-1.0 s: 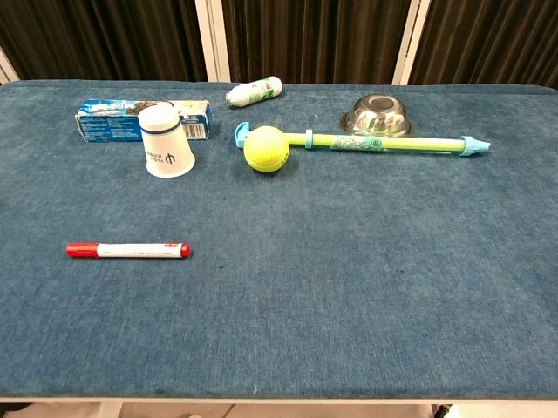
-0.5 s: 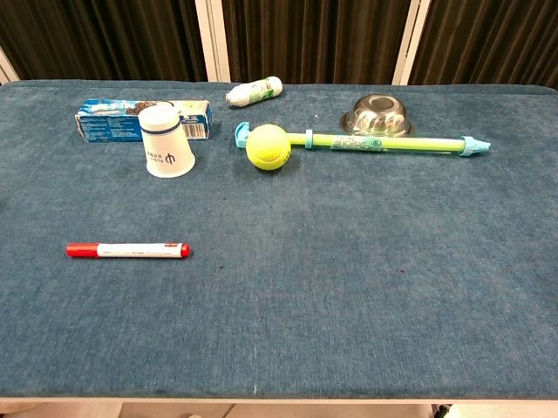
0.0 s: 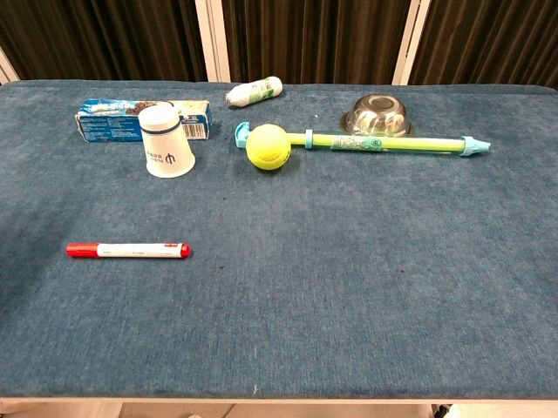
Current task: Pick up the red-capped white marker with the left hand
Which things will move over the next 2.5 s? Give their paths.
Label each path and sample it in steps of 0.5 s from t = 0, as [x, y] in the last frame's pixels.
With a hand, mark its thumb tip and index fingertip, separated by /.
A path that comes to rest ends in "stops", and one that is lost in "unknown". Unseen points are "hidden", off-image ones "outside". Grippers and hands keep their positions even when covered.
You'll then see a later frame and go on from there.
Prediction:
red-capped white marker: [128, 251] [128, 251] [128, 251] [128, 251] [126, 249] [102, 206]
left robot hand: outside [71, 245]/[102, 186] [102, 255]/[122, 216] [130, 263]/[143, 235] [139, 259]/[145, 245] [116, 218]/[121, 201]

